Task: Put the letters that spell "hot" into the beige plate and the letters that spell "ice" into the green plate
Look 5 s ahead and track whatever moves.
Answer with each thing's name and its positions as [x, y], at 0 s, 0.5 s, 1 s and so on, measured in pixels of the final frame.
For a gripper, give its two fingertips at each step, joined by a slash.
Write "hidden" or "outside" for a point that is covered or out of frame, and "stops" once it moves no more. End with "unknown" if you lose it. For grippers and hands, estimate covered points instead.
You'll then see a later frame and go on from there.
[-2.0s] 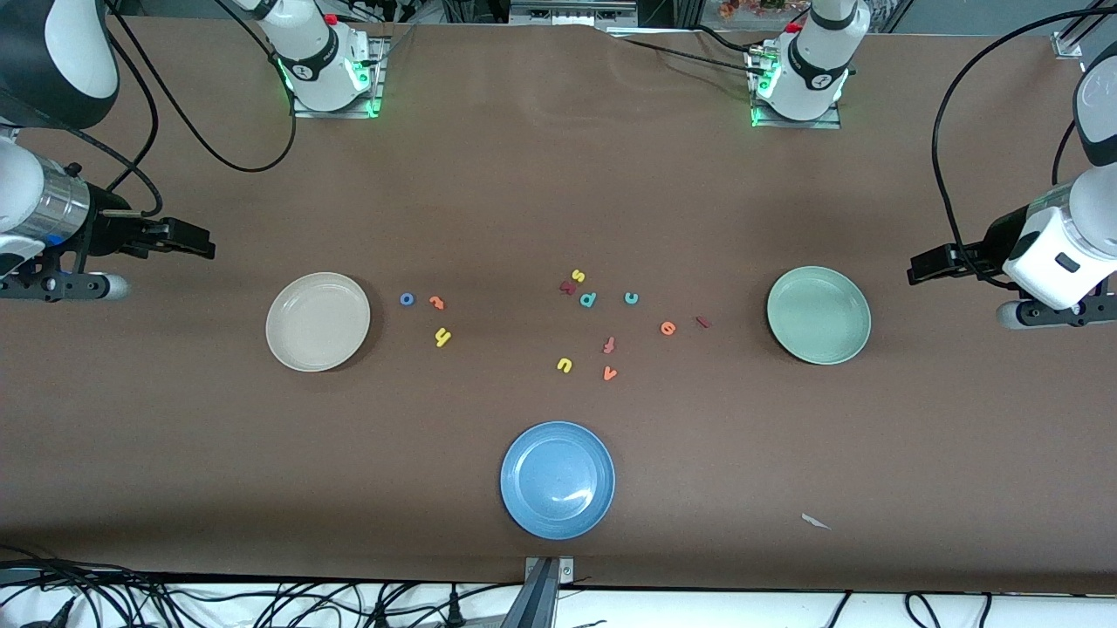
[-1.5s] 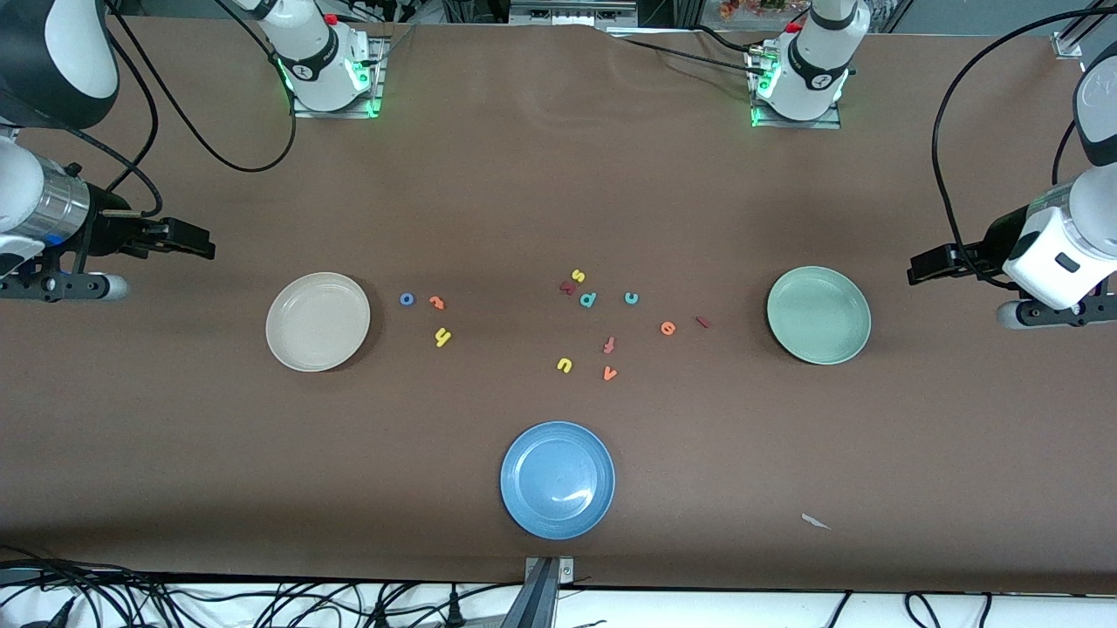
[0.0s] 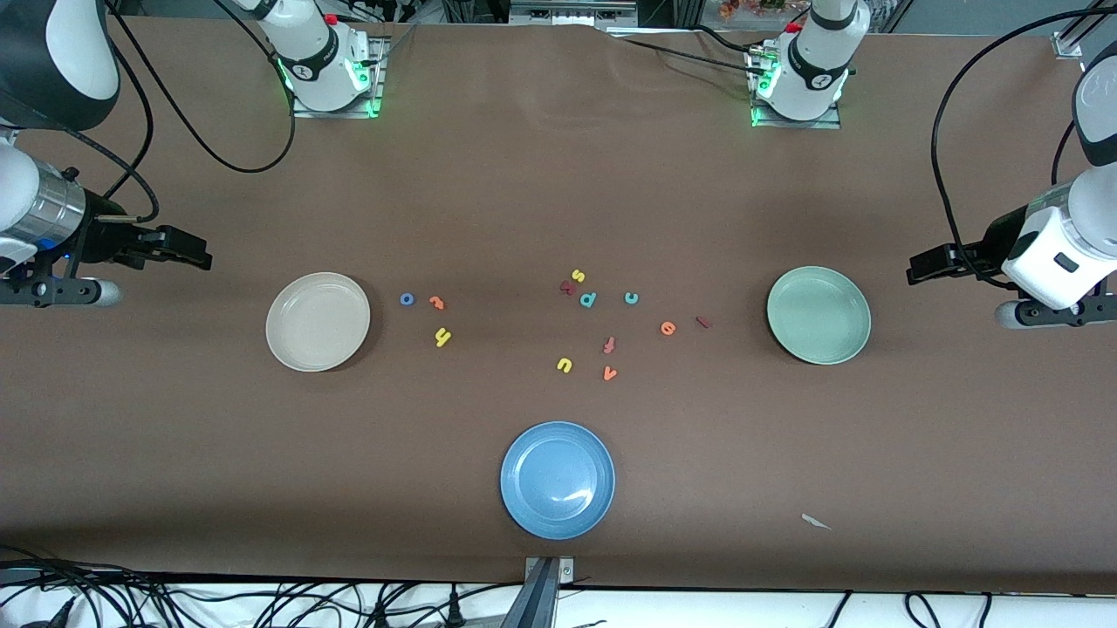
robot's left gripper: [910, 277]/[972, 273] [891, 276]/[953, 271] [795, 289]/[850, 270] [737, 324]/[776, 295] [704, 333]/[733, 300] [704, 329]/[733, 295] [701, 330]/[728, 298] [689, 333]/[713, 304] [692, 330]/[706, 313] [695, 327]/[701, 320] [697, 325]/[700, 321]
robot's right gripper: [146, 263]/[207, 264] [171, 284]/[230, 284] [195, 298]/[253, 296] [221, 300]/[279, 296] [240, 315]/[295, 310] [309, 320]/[359, 312] [353, 312]/[402, 307] [378, 311]/[423, 305] [383, 309]/[426, 302] stops

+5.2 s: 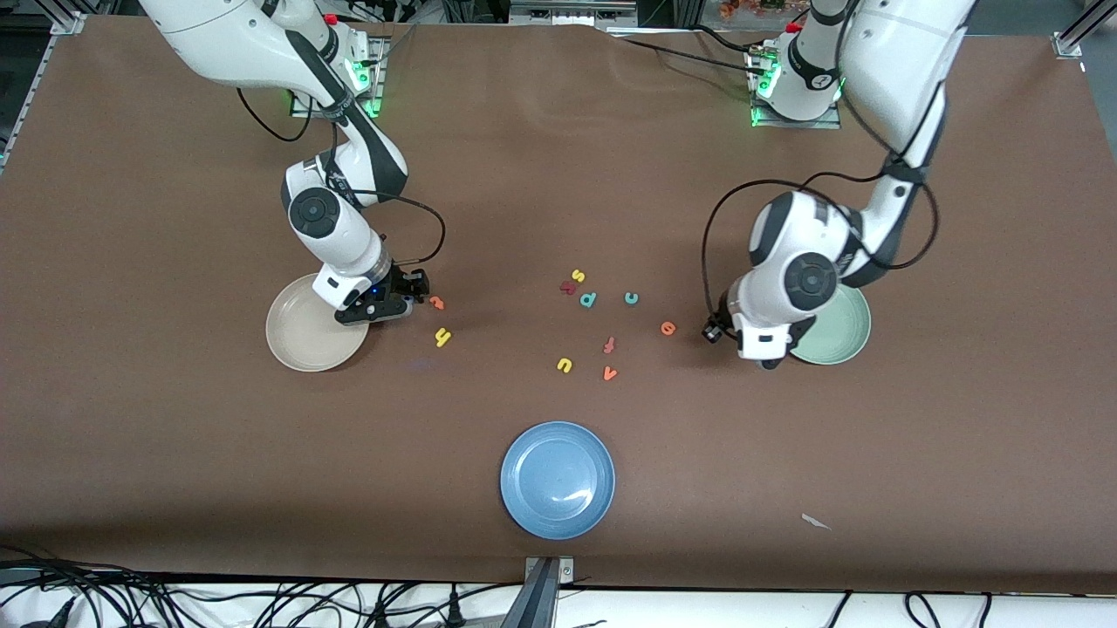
blue letter o: [407, 298] [407, 298] hidden hidden hidden hidden [353, 312] hidden [353, 312] stops
robot's left gripper: [710, 320]/[713, 317] [788, 297]/[793, 294] [829, 291]/[834, 289] [822, 294]/[827, 292] [820, 295]/[825, 293] [812, 300]/[843, 290] [810, 304]/[852, 291] [813, 311]/[856, 298] [811, 308]/[858, 293] [733, 325]/[769, 293] [673, 347]/[696, 308]
robot's right gripper: [387, 304]/[421, 298] [390, 303]/[417, 298] [396, 302]/[411, 300] [396, 302]/[409, 300] [367, 292]/[381, 289] [310, 301]/[325, 298] [297, 303]/[340, 294] [353, 299]/[399, 294] [399, 307]/[443, 303] [418, 307]/[457, 303] [423, 306]/[452, 303]

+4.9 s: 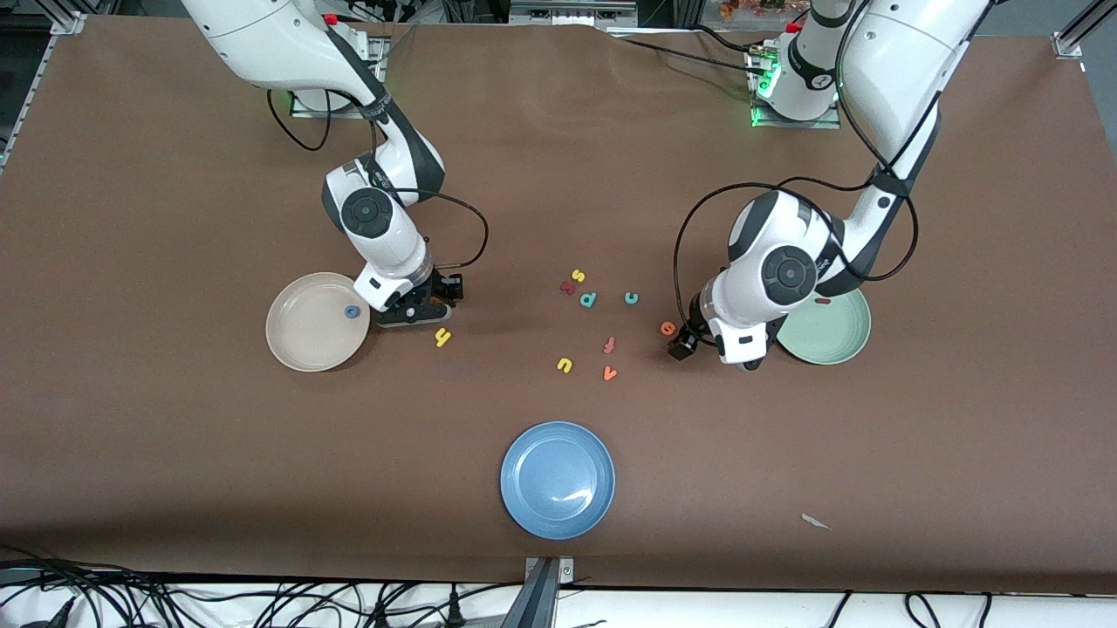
orange letter t: [436, 302] hidden hidden hidden hidden [316, 328] hidden [316, 328] stops
robot's left gripper: [672, 344]/[696, 306] [672, 344]/[693, 306] [659, 346]/[679, 309] [655, 347]/[674, 311] [656, 349]/[674, 313] [660, 351]/[678, 315] [658, 347]/[678, 311] [658, 350]/[678, 317] stops
robot's right gripper: [423, 306]/[452, 303] [429, 305]/[447, 303] [431, 306]/[444, 304] [377, 306]/[391, 303] [301, 314]/[322, 309] [290, 315]/[336, 303] [345, 316]/[391, 307] [384, 328]/[429, 323] [407, 332]/[449, 329] [420, 333]/[462, 331] [424, 335]/[461, 333]

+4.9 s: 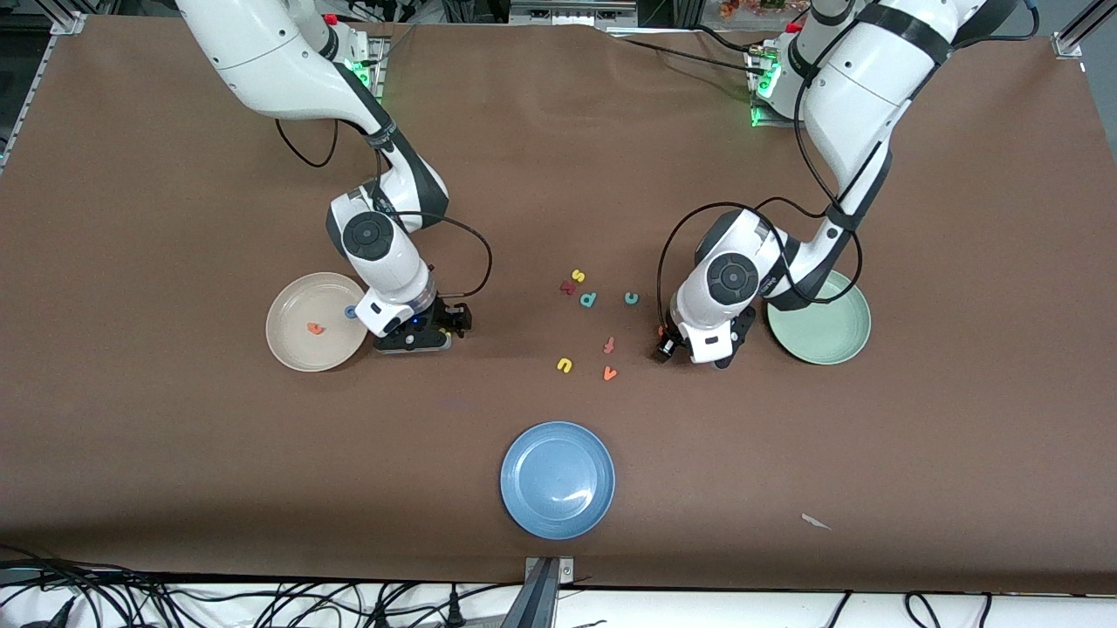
orange letter e: [667, 328] hidden hidden hidden hidden hidden hidden [805, 319] hidden [805, 319] [805, 319]
robot's left gripper: [661, 344]/[674, 323] [659, 347]/[671, 325] [656, 346]/[667, 325] [657, 341]/[663, 330] [685, 335]/[694, 324] [791, 315]/[804, 307] [826, 318]/[839, 313] [798, 321]/[818, 313] [769, 318]/[811, 298] [664, 298]/[703, 272] [628, 306]/[664, 281]
robot's right gripper: [424, 335]/[461, 333] [426, 337]/[458, 334] [434, 339]/[450, 337] [433, 340]/[448, 338] [365, 335]/[382, 332] [310, 309]/[330, 306] [286, 302]/[335, 296] [239, 276]/[297, 275] [194, 249]/[259, 251] [168, 252]/[232, 254] [178, 249]/[243, 248]

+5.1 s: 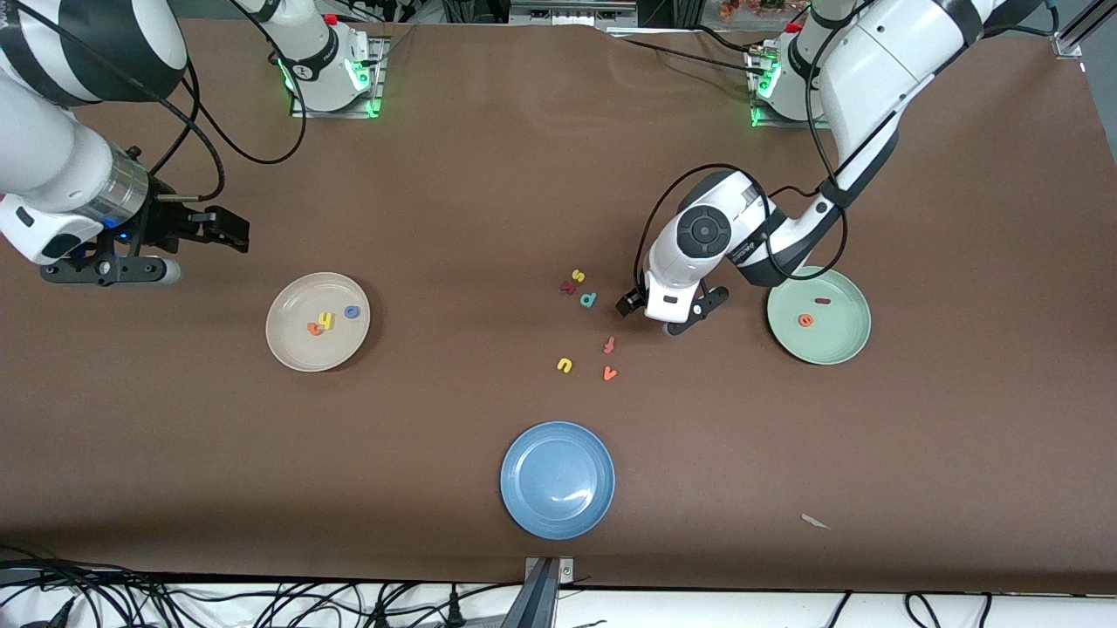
robot's left gripper: [628, 307]/[663, 282] [622, 307]/[654, 284] [624, 306]/[644, 291] [624, 305]/[643, 291] [620, 303]/[639, 289] [622, 302]/[632, 295] [631, 309]/[640, 301] [712, 307]/[723, 299] [805, 300]/[819, 295] [800, 304]/[816, 299] [811, 328]/[854, 312]
robot's right gripper: [179, 247]/[243, 246] [168, 229]/[234, 229] [161, 227]/[227, 227] [161, 226]/[226, 226] [163, 226]/[229, 225] [161, 224]/[227, 223] [147, 220]/[215, 219] [146, 225]/[213, 224] [151, 226]/[217, 225] stops

